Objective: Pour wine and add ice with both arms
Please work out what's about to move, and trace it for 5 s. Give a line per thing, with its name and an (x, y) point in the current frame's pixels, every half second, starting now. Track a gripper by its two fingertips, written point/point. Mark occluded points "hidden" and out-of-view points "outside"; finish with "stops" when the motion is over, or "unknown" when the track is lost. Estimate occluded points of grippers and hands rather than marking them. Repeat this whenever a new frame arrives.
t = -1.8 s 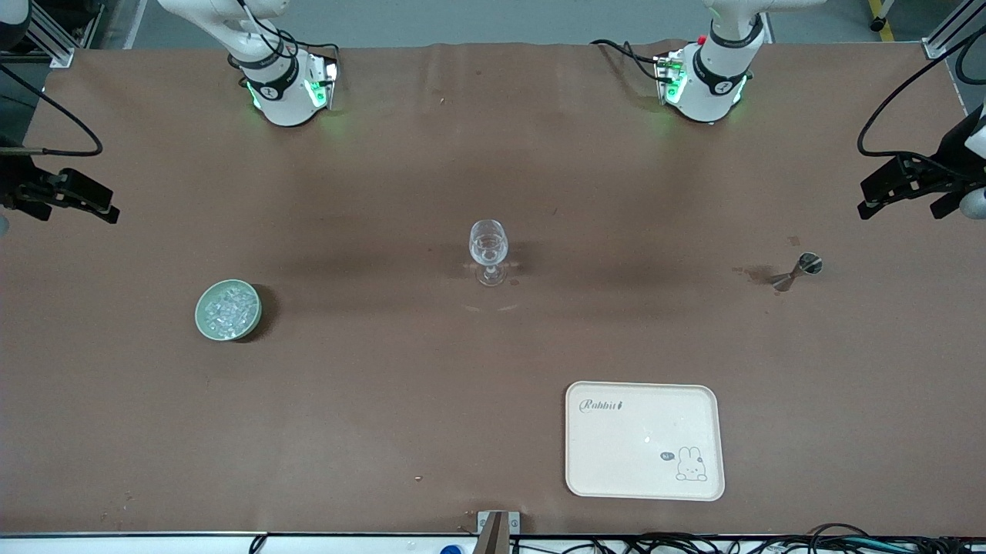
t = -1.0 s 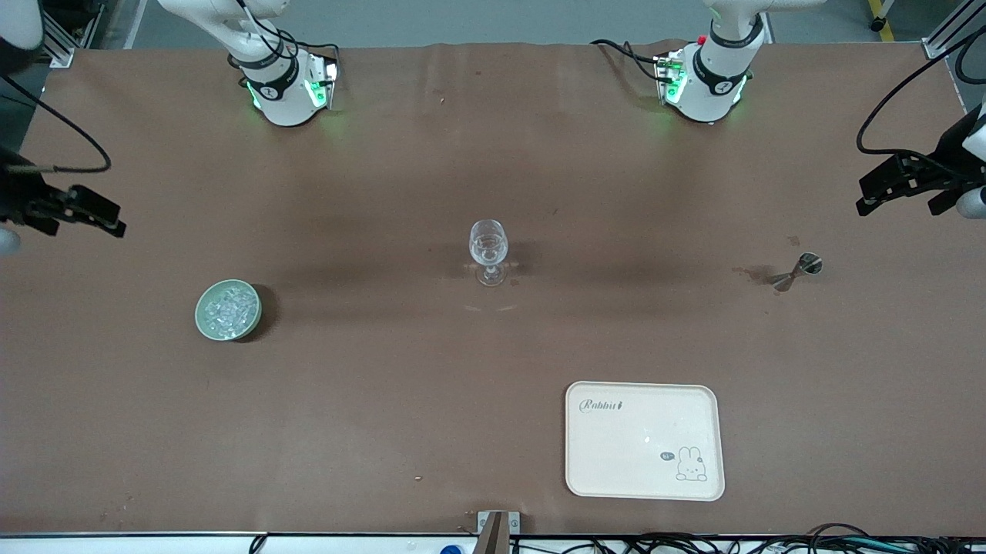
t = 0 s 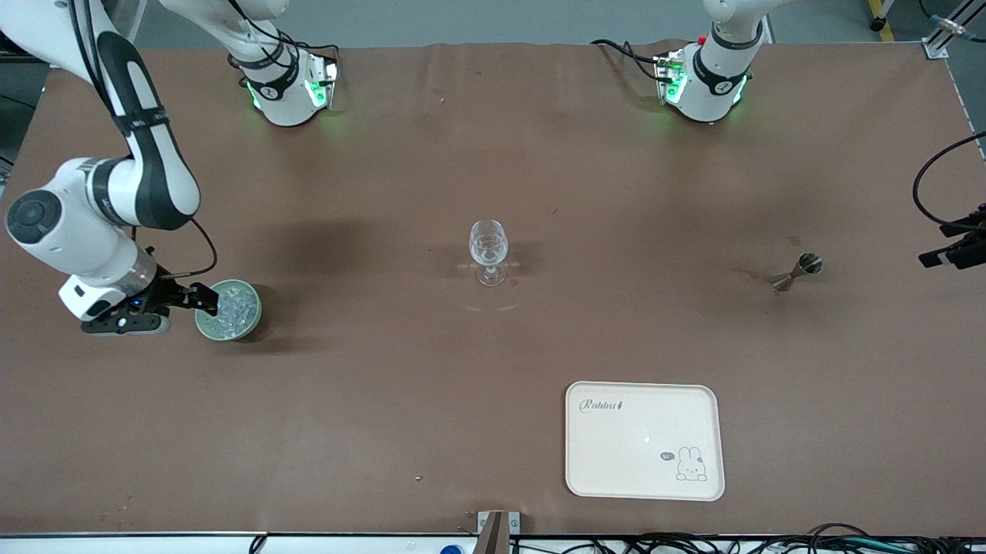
metal jigger: (796, 272) (796, 272) (796, 272) (796, 272) (796, 272) (796, 272) (796, 272) (796, 272) (796, 269) (809, 265) (780, 252)
robot's left gripper: (922, 261)/(941, 234) (885, 287)/(890, 250) (862, 292)/(858, 254) (832, 290)/(826, 252) (812, 287)/(802, 251) (802, 287)/(792, 254) (796, 283)/(789, 259) (794, 282)/(789, 267) (792, 277)/(790, 269) (807, 273)/(804, 265) (778, 261)/(778, 251)
robot's right gripper: (166, 315)/(211, 312) (196, 312)/(233, 310) (209, 306)/(239, 304) (215, 302)/(242, 300) (221, 301)/(242, 299) (226, 301)/(242, 300) (230, 301)/(239, 300) (227, 300)/(242, 299) (210, 305)/(240, 303) (222, 308)/(242, 307) (226, 307)/(238, 307)

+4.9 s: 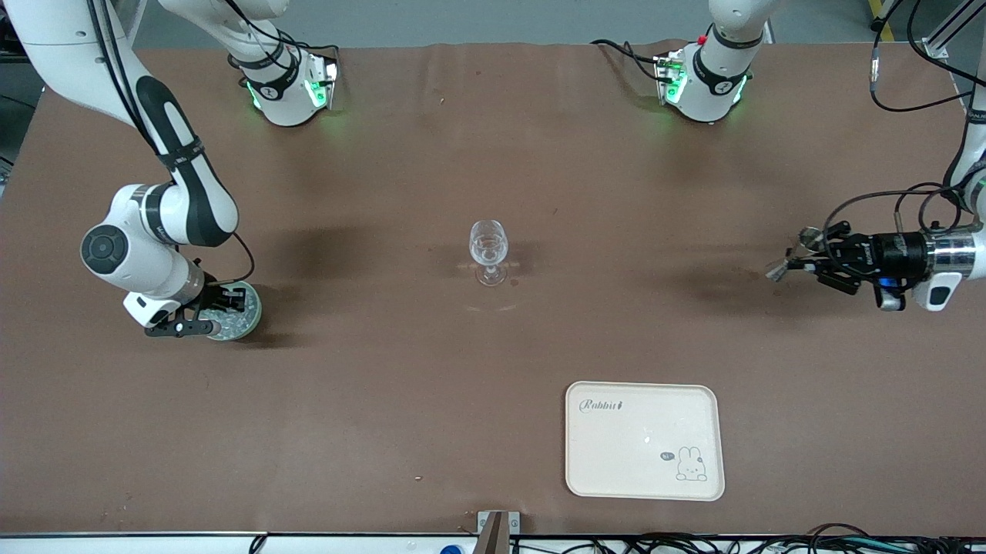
metal jigger: (792, 255) (719, 233) (626, 220) (547, 225) (520, 234) (510, 243) (513, 248) (516, 247) (516, 243) (554, 257) (606, 291)
clear ice cube: (242, 308) (203, 295) (143, 246) (109, 199) (103, 187) (103, 185) (104, 185) (106, 185) (107, 185) (165, 178) (225, 171)
robot's left gripper: (791, 265)/(789, 256) (712, 240)/(714, 231) (621, 232)/(624, 223) (545, 236)/(547, 226) (521, 246)/(523, 237) (513, 257)/(516, 248) (514, 258)/(518, 249) (518, 257)/(523, 250) (513, 251)/(517, 243) (536, 259)/(539, 250) (623, 299)/(622, 289)
robot's right gripper: (226, 308)/(238, 308) (193, 297)/(207, 297) (120, 239)/(137, 240) (88, 188)/(108, 188) (79, 180)/(99, 181) (81, 179)/(102, 179) (84, 178)/(104, 179) (85, 178)/(105, 178) (87, 178)/(107, 178) (102, 177)/(122, 178) (263, 160)/(282, 162)

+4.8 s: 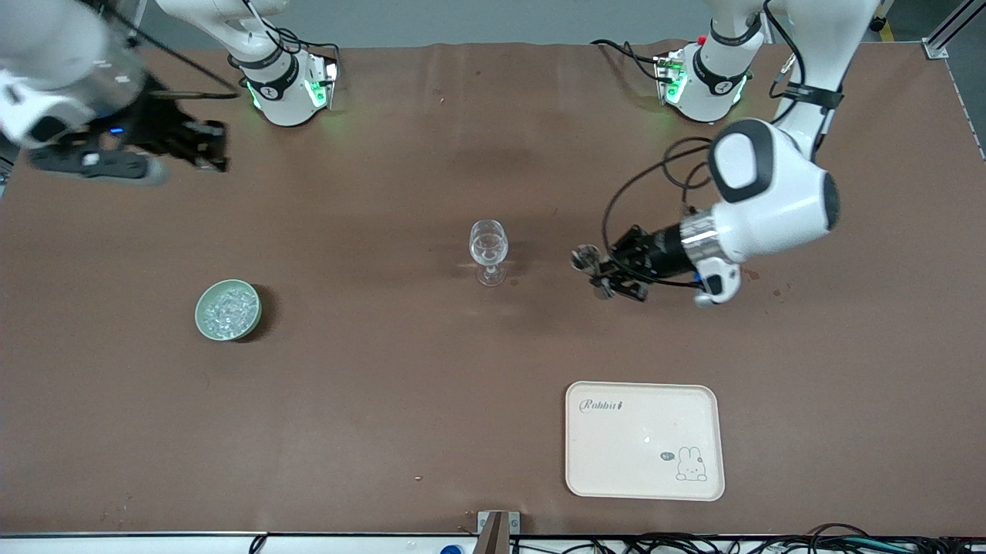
metal jigger: (593, 272) (634, 332) (676, 392) (679, 414) (682, 422) stops
clear ice cube: (225, 171) hidden hidden hidden hidden hidden hidden hidden (488, 251) stops
robot's left gripper: (592, 282)/(592, 272) (675, 354)/(671, 343) (680, 402)/(675, 391) (683, 428)/(677, 419) (682, 433)/(675, 424) (684, 433)/(677, 423) (699, 440)/(672, 406) (724, 422)/(701, 382) (798, 424)/(785, 382) (857, 408)/(865, 372) (856, 322)/(902, 315)
robot's right gripper: (202, 165)/(221, 166) (388, 161)/(404, 164) (479, 185)/(493, 189) (478, 215)/(491, 219) (485, 217)/(499, 220) (481, 218)/(499, 223) (476, 216)/(506, 225) (438, 233)/(482, 249) (244, 268)/(298, 289) (84, 247)/(146, 260) (4, 201)/(70, 209)

